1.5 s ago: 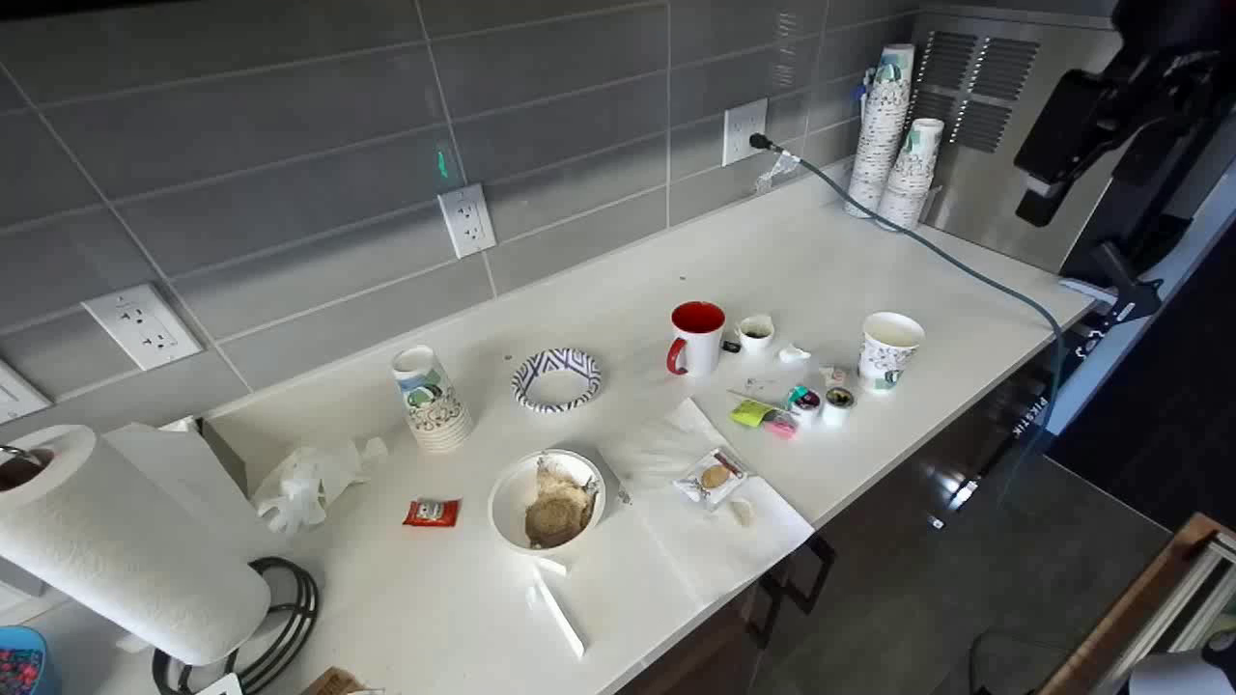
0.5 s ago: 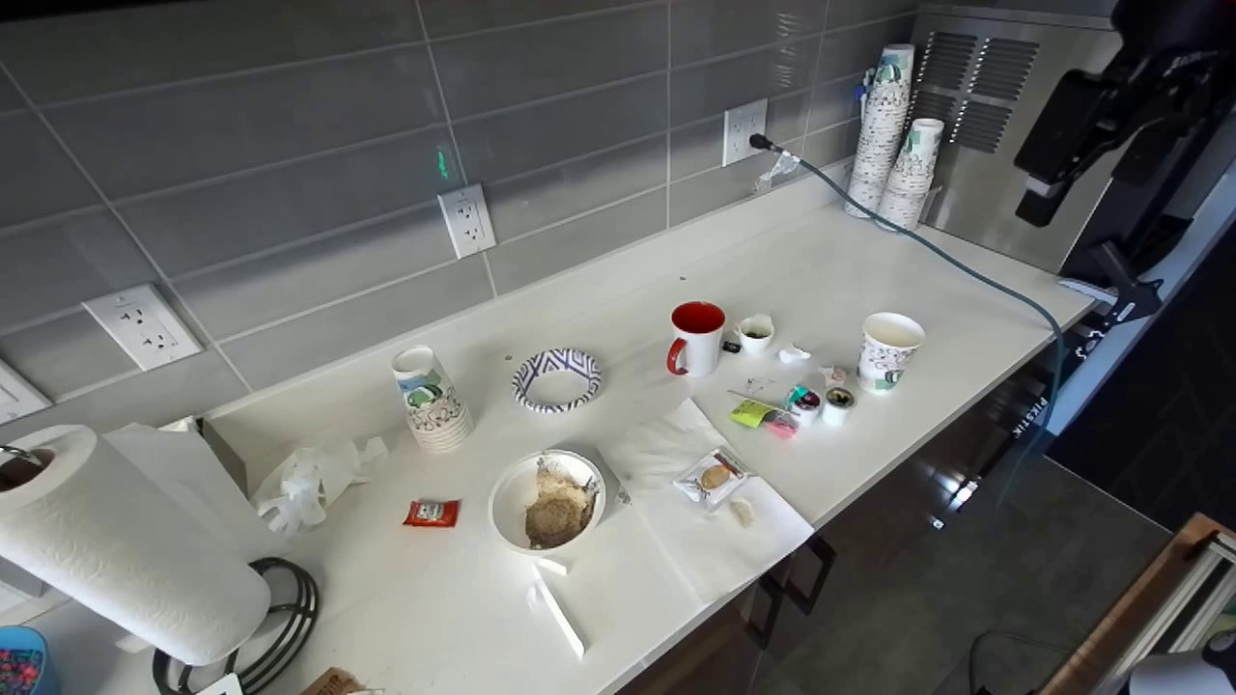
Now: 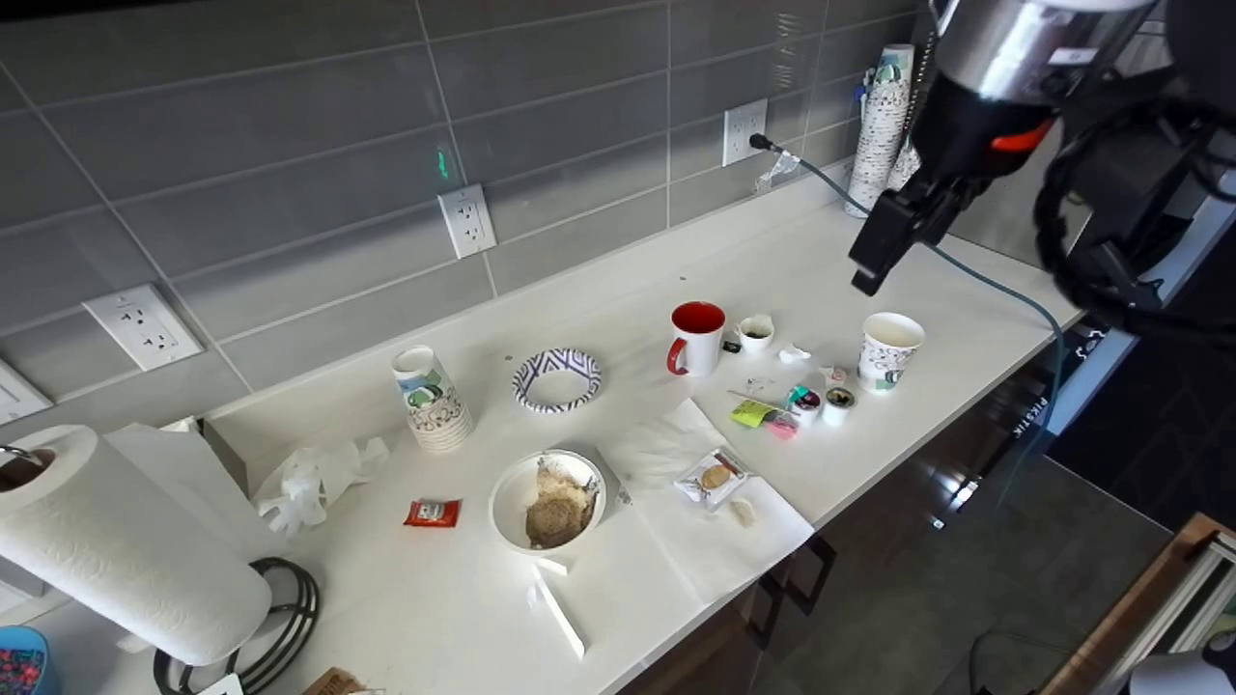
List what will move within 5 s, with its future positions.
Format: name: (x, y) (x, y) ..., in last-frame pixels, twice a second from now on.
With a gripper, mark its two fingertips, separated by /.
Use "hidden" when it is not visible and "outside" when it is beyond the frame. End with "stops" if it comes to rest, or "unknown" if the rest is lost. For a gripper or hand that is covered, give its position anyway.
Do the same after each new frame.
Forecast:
gripper: (926, 237)/(869, 284) (787, 311)/(748, 353) (721, 378)/(693, 419) (711, 414)/(686, 451) (705, 439)/(694, 454) (702, 455)/(702, 455) (702, 454)/(701, 454) (692, 450)/(692, 450) (696, 457)/(696, 457) (700, 470)/(700, 470) (694, 483)/(694, 483)

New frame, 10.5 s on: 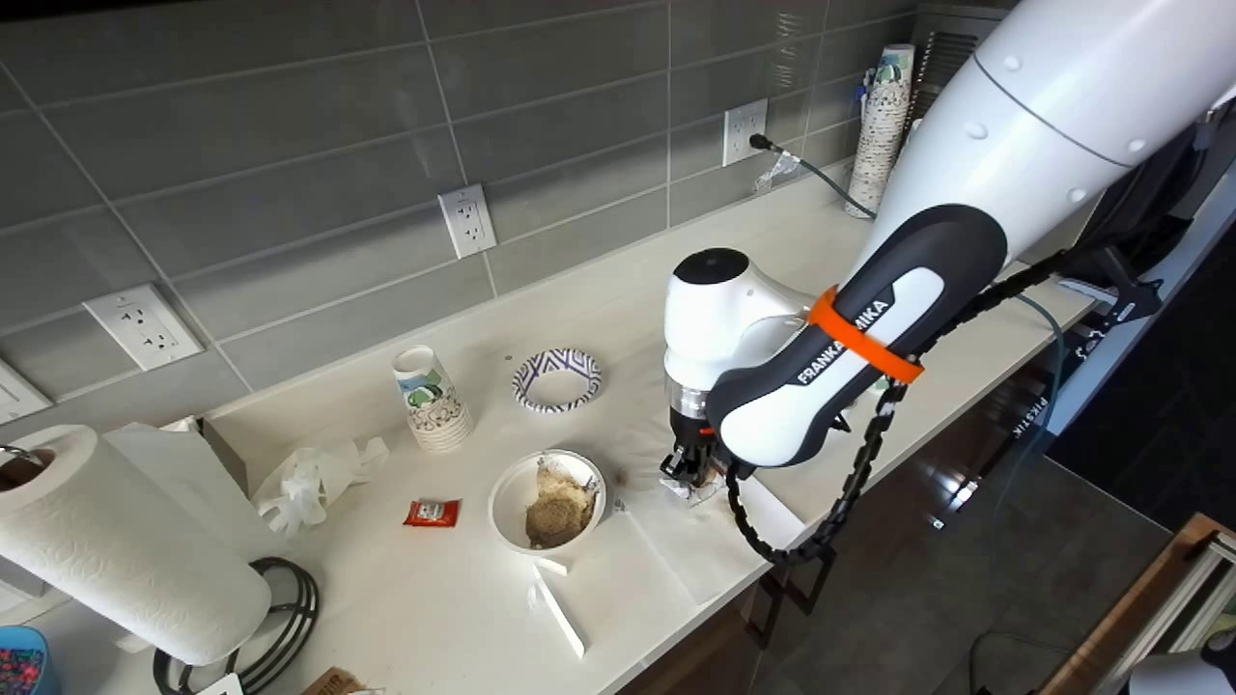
gripper: (696, 480)/(695, 480) (694, 491)/(693, 491) (686, 489)/(685, 489) (684, 483)/(683, 484) (688, 468)/(687, 468) (707, 460)/(707, 461) (708, 456)/(708, 456) (704, 459)/(703, 460) stops

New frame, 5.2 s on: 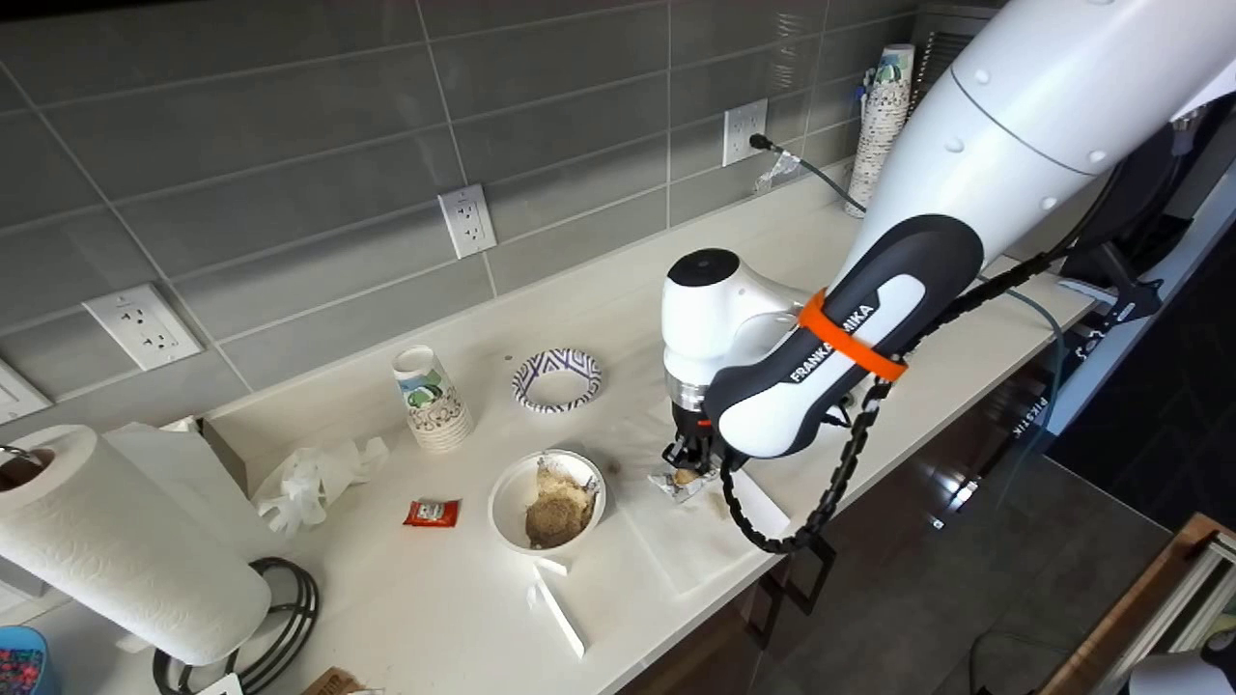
gripper: (701, 467)/(700, 467) (699, 468)/(698, 468) (695, 470)/(694, 471) (689, 483)/(688, 483) (688, 474)/(687, 474) (687, 475)/(686, 475) (685, 480)/(684, 480) stops

